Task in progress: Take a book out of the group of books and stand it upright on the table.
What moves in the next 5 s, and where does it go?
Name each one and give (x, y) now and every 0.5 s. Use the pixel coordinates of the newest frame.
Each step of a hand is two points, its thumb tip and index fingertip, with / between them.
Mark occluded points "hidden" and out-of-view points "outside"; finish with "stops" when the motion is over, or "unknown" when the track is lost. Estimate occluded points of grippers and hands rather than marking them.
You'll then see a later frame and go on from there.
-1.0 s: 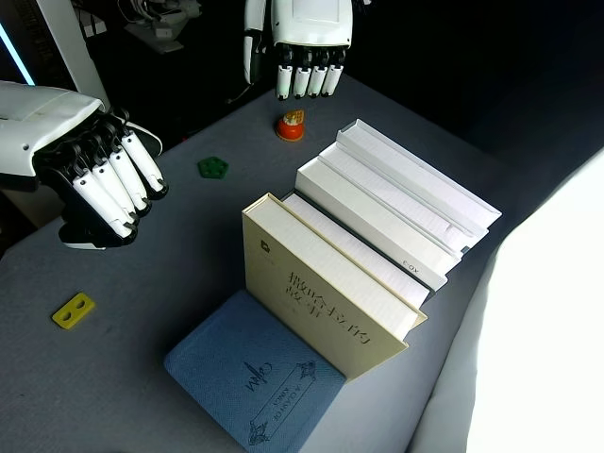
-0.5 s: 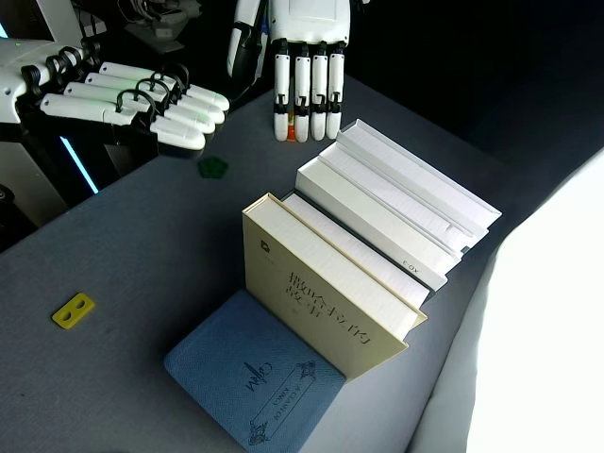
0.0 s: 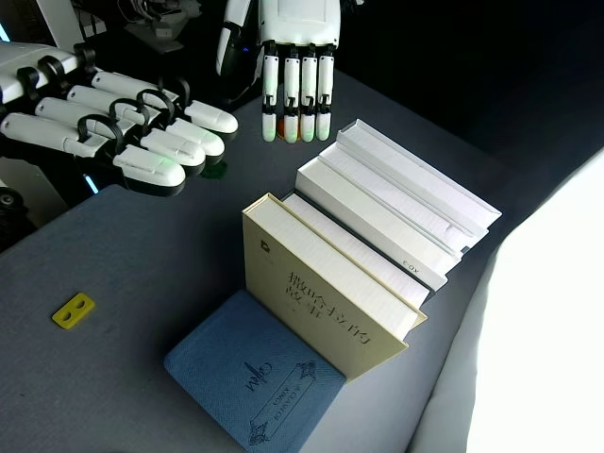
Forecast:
black hardcover book: (336, 277) (336, 277) (336, 277) (336, 277) (336, 277) (336, 277) (336, 277) (320, 265) (295, 246) (272, 230) (256, 225)
left robot hand: (156, 142)/(235, 126) (184, 160)/(273, 177) (211, 157)/(305, 177) (225, 156)/(319, 176) (229, 156)/(321, 175) (234, 156)/(323, 173) (227, 164)/(313, 191) (199, 159)/(279, 192) (164, 143)/(242, 175) (142, 135)/(217, 164) (143, 151)/(208, 167)
right robot hand: (221, 75)/(269, 141) (226, 76)/(276, 142) (233, 80)/(282, 144) (235, 81)/(283, 145) (233, 81)/(282, 145) (232, 81)/(280, 144) stops

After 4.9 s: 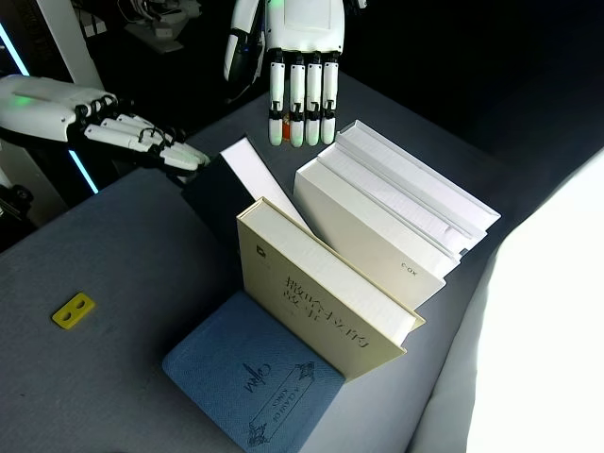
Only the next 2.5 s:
black hardcover book: (256, 223) (258, 232) (259, 240) (261, 247) stops
left robot hand: (142, 146)/(208, 163) (151, 170)/(211, 182) (137, 160)/(200, 179) (123, 150)/(189, 175) (109, 146)/(168, 176) (99, 146)/(151, 178)

